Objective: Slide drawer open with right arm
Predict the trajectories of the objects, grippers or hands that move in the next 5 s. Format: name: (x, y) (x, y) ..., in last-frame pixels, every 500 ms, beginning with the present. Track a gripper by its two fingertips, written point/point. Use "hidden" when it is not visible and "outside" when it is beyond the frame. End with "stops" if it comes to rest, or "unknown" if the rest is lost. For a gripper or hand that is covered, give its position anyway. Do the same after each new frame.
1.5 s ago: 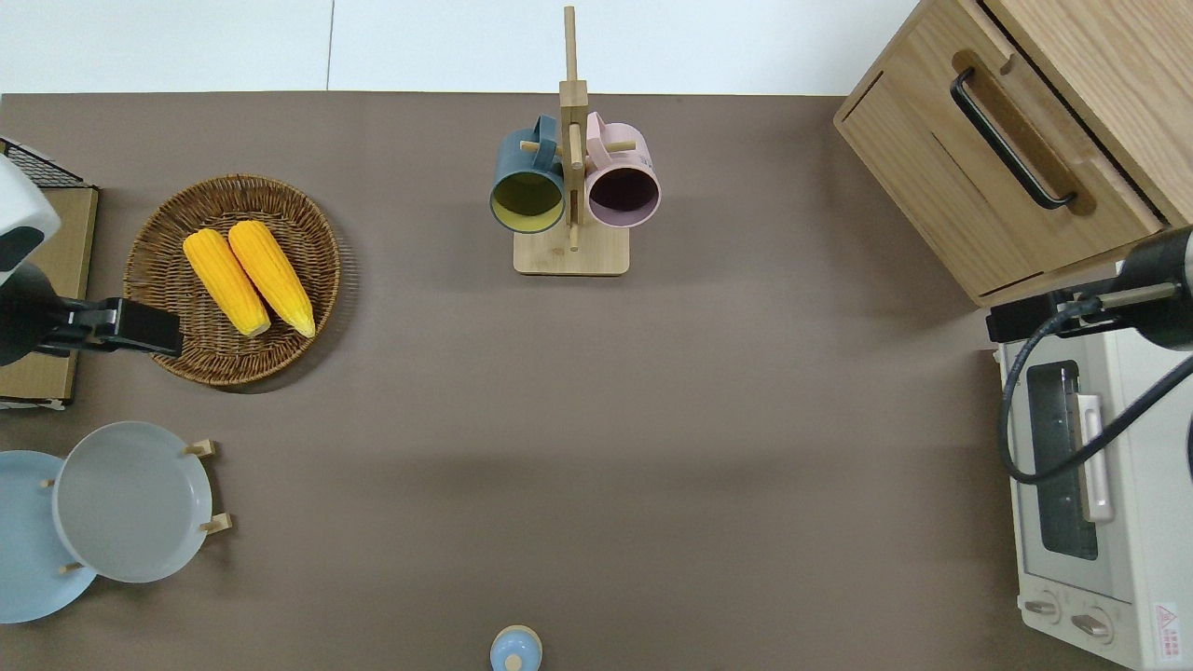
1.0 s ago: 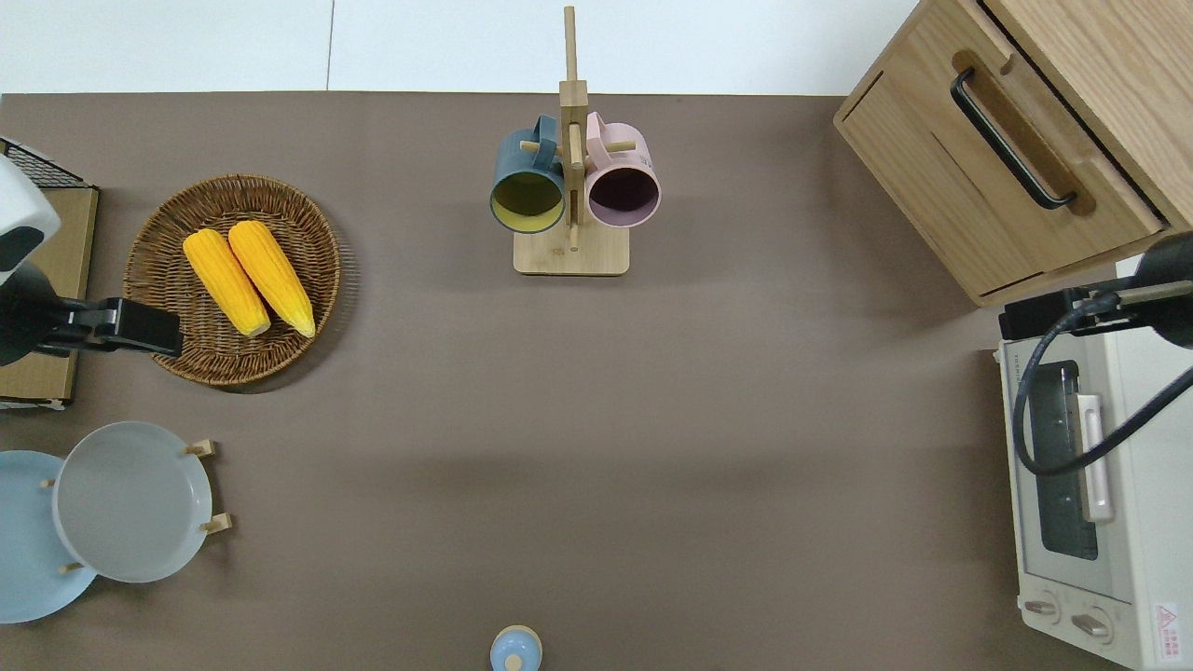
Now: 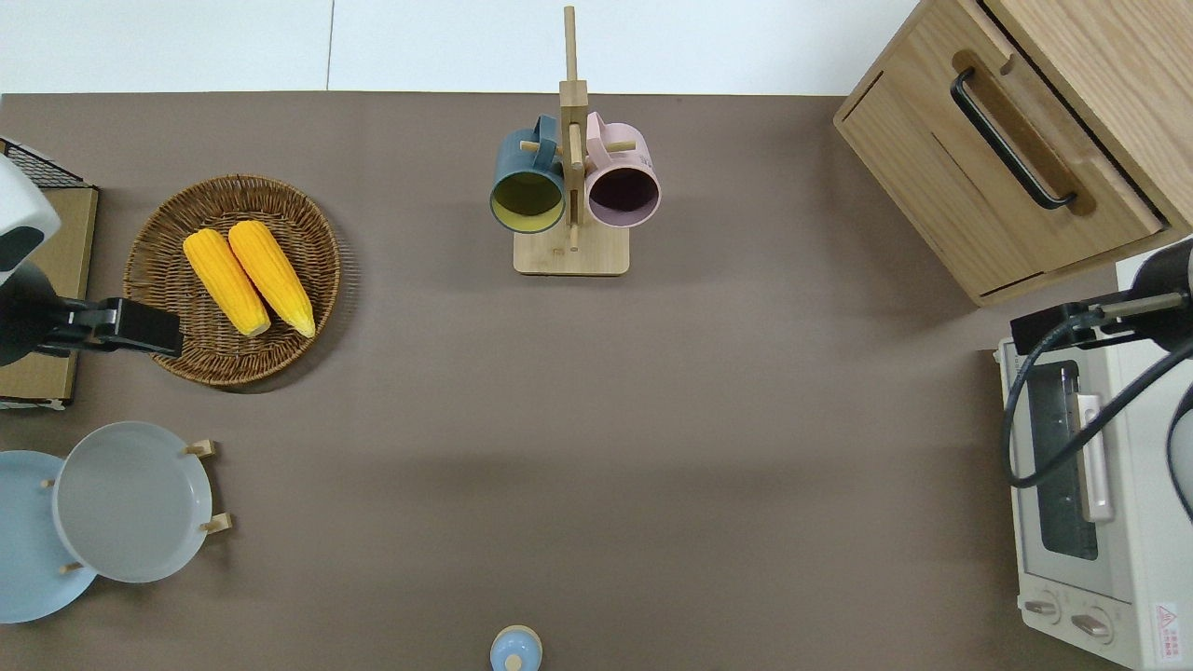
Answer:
robot's right gripper: (1136, 325)/(1029, 342) (1160, 303)/(1036, 335) (1153, 272)/(1027, 310) (1161, 222)/(1039, 269) (1128, 178)/(1022, 229) (1096, 126)/(1007, 183) (1036, 110)/(969, 160) (993, 122)/(936, 161) (994, 116)/(939, 155) (1019, 99)/(967, 140) (1030, 93)/(981, 133)

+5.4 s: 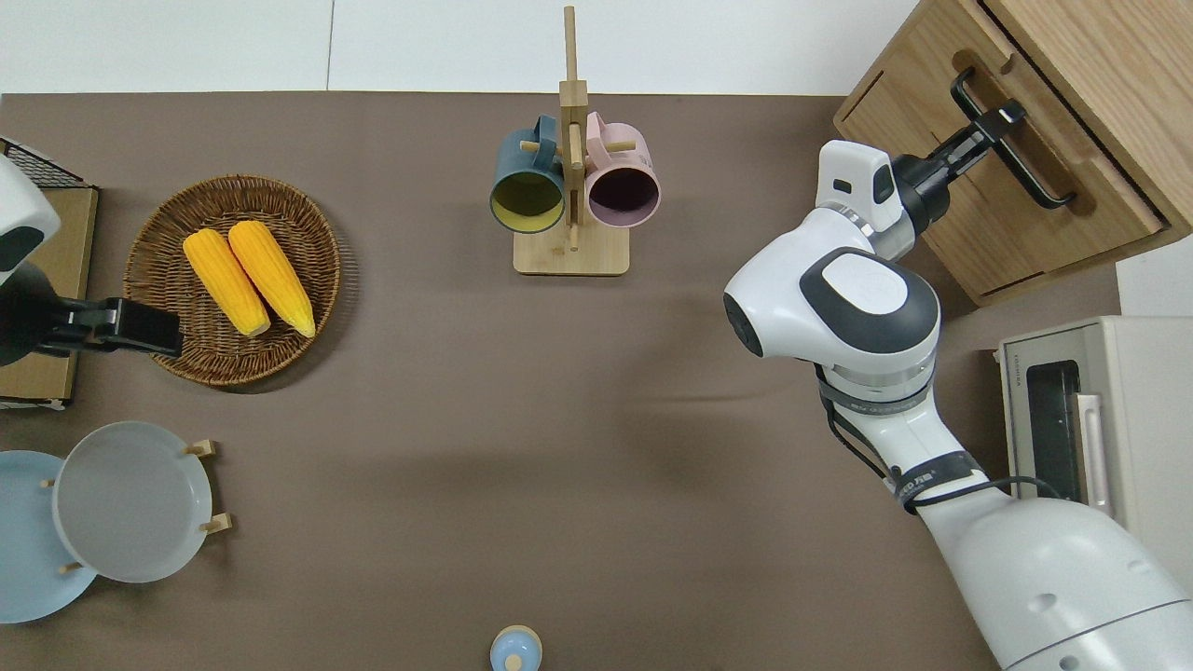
wooden drawer with black handle: (1118, 84) (1117, 85) (1100, 95) (1063, 119) (1018, 149) (977, 176) (959, 188) (946, 198) stops
robot's right gripper: (1025, 101)/(1007, 116) (1017, 106)/(1007, 114) (998, 117)/(988, 125) (955, 147)/(945, 154) (905, 181)/(897, 188) (854, 217)/(847, 222) (838, 228)/(831, 234) (820, 241)/(814, 246) (819, 240)/(808, 250) (819, 236)/(788, 263) (788, 247)/(760, 274)

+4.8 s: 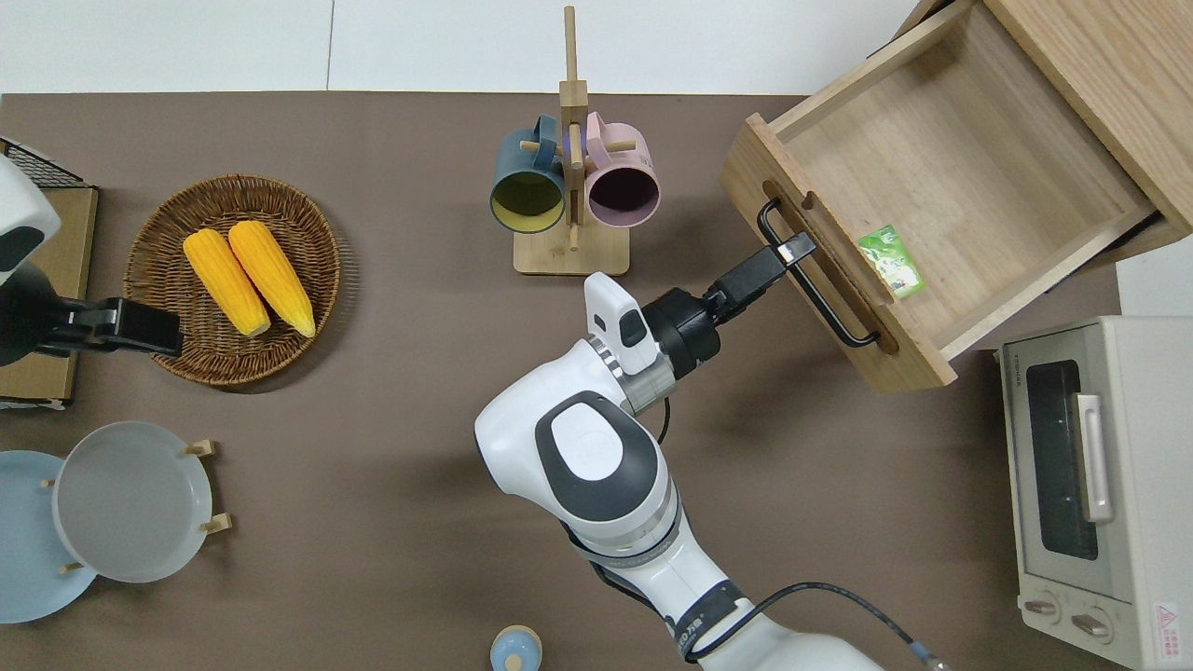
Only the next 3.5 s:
robot's right gripper: (811, 238)/(781, 266) (760, 262)/(732, 290) (749, 282)/(699, 311) (800, 298)/(710, 320) (908, 312)/(790, 324) (1040, 326)/(913, 324) (1107, 325)/(994, 312) (1112, 317)/(1006, 302)

